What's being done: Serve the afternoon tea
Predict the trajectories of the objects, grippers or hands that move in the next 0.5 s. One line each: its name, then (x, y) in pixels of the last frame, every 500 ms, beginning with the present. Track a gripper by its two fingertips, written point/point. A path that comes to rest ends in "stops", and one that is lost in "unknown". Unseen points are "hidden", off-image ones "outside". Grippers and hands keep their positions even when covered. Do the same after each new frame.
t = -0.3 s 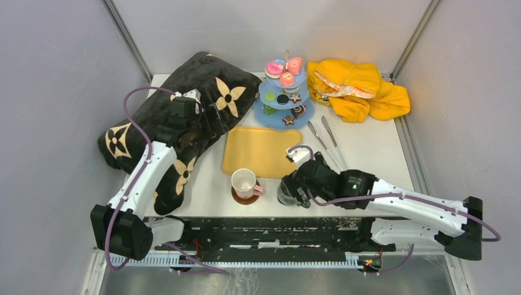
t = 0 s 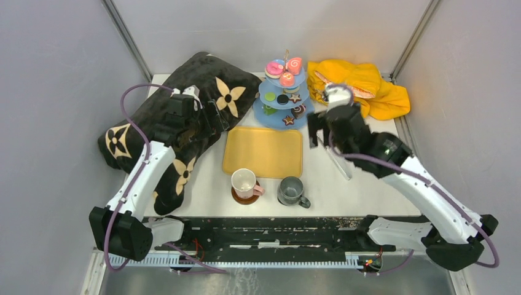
robot's left gripper: (207, 132)/(228, 125) (198, 94)/(221, 89)
robot's right gripper: (312, 131)/(340, 124) (357, 75)/(386, 82)

